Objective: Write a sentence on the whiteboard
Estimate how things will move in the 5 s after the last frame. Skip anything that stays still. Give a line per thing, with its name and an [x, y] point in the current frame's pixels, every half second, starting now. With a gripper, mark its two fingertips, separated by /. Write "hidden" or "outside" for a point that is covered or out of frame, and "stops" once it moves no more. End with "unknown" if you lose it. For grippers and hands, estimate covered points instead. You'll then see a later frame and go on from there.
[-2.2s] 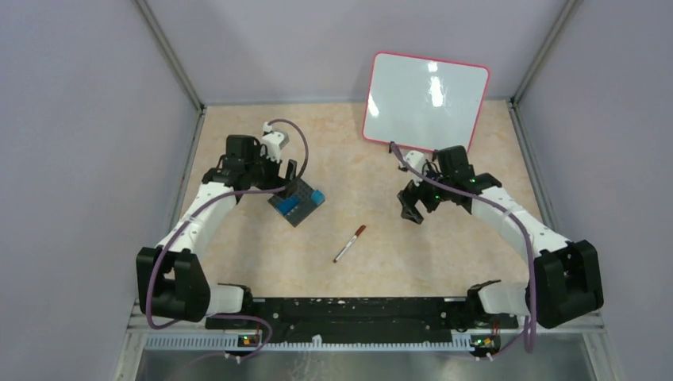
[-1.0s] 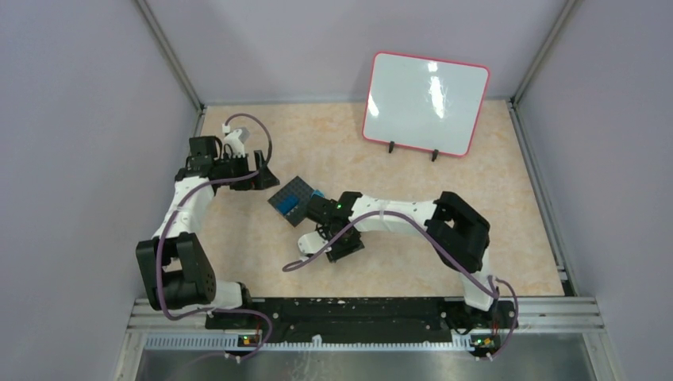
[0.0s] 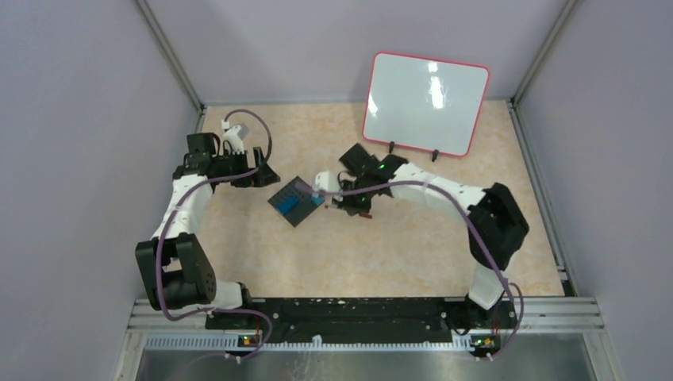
white marker pen: [348, 212] [373, 134] [382, 125] [380, 133] [379, 136] [375, 142] [372, 161] [373, 178] [376, 184] stops
red marker cap: [366, 216] [375, 154] [372, 145] hidden hidden hidden hidden hidden hidden hidden hidden
robot's left gripper: [259, 178]/[278, 177] [280, 155]/[296, 161] [342, 143]/[356, 154] [370, 144]/[382, 152] [371, 149]/[378, 153] [369, 159]/[369, 159] [355, 174]/[355, 174] [356, 190]/[356, 190] [361, 195]/[361, 195] stops
robot's right gripper: [350, 212]/[350, 211] [379, 121]/[380, 121] [379, 128]/[380, 128] [374, 136]/[375, 137] [375, 138]/[376, 138] [369, 135]/[380, 143] [373, 167]/[381, 163] [370, 183]/[373, 179] [366, 191]/[368, 188] stops

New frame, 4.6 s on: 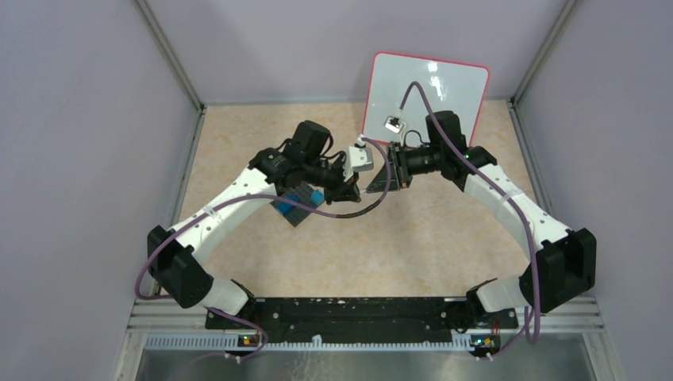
white marker pen: [379, 186] [379, 185] [389, 178] [428, 159] [429, 178] [430, 179] [430, 179] [441, 173] [450, 167] [456, 163] [456, 163]
robot's left gripper: [361, 198]/[361, 198] [362, 197]/[362, 197] [355, 195]/[355, 195] [312, 179]/[312, 179] [255, 206]/[255, 206] [252, 211]/[255, 212] [251, 210]/[257, 212] [251, 183]/[263, 189] [331, 147]/[347, 154] [370, 139]/[385, 143] [382, 142]/[395, 145]
robot's right gripper: [366, 190]/[368, 188] [367, 187]/[368, 187] [386, 174]/[386, 174] [427, 158]/[427, 157] [428, 177]/[429, 176] [429, 178]/[429, 177] [429, 177]/[429, 177] [434, 173]/[435, 173] [451, 166]/[452, 166] [458, 161]/[459, 161] [458, 162]/[459, 162]

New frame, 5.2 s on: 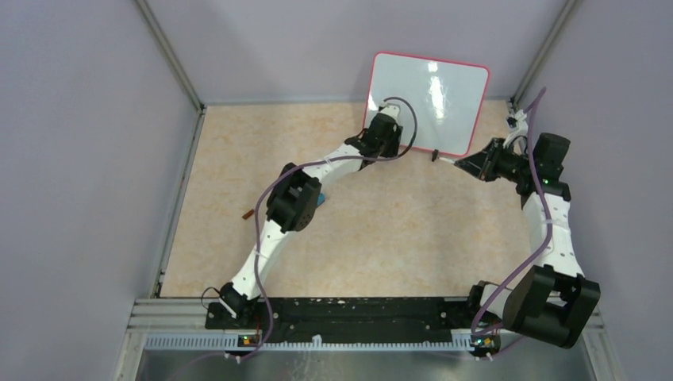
white marker pen: [456, 163] [456, 163] [456, 163] [455, 162] [453, 163] [454, 161] [464, 153] stops
red-framed whiteboard: [426, 103] [425, 105] [421, 111] [406, 136] [408, 161] [408, 163] [407, 164] [407, 164] [407, 164] [405, 163] [398, 171]
robot's left gripper: [383, 145]/[396, 148] [390, 145]/[397, 146] [388, 153]/[388, 153] [371, 183]/[371, 183] [376, 213]/[389, 215] [394, 228]/[412, 235] [403, 211]/[400, 238] [401, 217]/[386, 226] [395, 222]/[384, 226] [391, 222]/[387, 223] [387, 228]/[384, 230]
robot's right gripper: [457, 162]/[458, 162] [457, 162]/[458, 162] [457, 162]/[458, 162] [455, 160]/[456, 160] [454, 161]/[455, 161] [455, 161]/[456, 160] [465, 150]/[466, 150] stops

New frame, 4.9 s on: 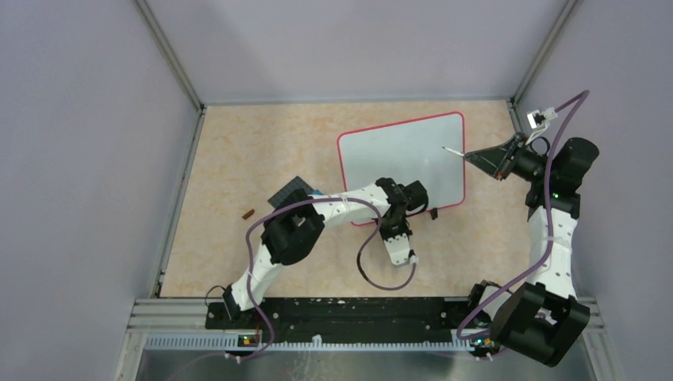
white marker pen: [464, 155] [463, 158] [463, 158] [463, 158] [462, 159] [462, 159] [468, 148] [452, 139] [404, 162] [359, 180] [328, 184]
red-framed whiteboard: [402, 168] [379, 183] [372, 188] [364, 193] [358, 196] stops
robot's left gripper: [388, 227]/[385, 228] [376, 245]/[374, 247] [374, 249]/[372, 251] [366, 253]/[364, 255] [357, 257]/[352, 261] [363, 254]/[341, 271] [386, 209]/[376, 239] [294, 123]/[317, 141] [264, 135]/[284, 141] [280, 154]/[291, 161] [297, 170]/[301, 174]
robot's right gripper: [466, 154]/[467, 154] [465, 156]/[466, 156] [465, 156]/[465, 156] [465, 157]/[465, 156] [464, 157]/[465, 157] [465, 157]/[465, 156] [469, 147]/[470, 146] [451, 137]/[452, 136] [401, 161]/[402, 160] [354, 180]/[354, 179] [325, 182]/[325, 180]

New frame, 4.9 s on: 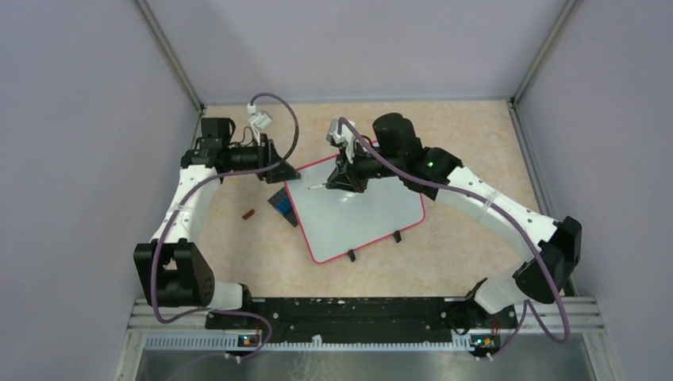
white marker pen: [329, 184] [322, 185] [318, 185] [318, 186] [316, 180] [316, 182] [321, 195] [320, 193] [319, 187] [321, 186] [326, 182]
robot's right gripper: [327, 183]/[327, 182] [317, 183]/[317, 181] [315, 184]/[316, 182] [313, 186]/[314, 185] [312, 180]/[312, 178] [312, 180]/[313, 179] [318, 194]/[318, 193] [316, 192]/[317, 190] [314, 187]/[314, 185] [316, 186]/[317, 184] [324, 182]/[325, 181]

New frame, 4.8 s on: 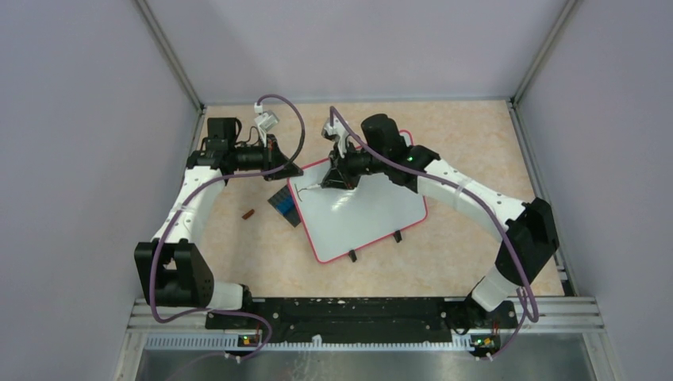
robot's right gripper: [322, 183]/[323, 181] [325, 182]/[326, 181] [320, 169]/[321, 167] [321, 174]/[322, 172] [323, 183]/[324, 181] [326, 197]/[327, 196] [330, 178]/[330, 177] [329, 180]/[329, 178] [329, 186]/[330, 184] [334, 187]/[335, 185] [334, 179]/[335, 177]

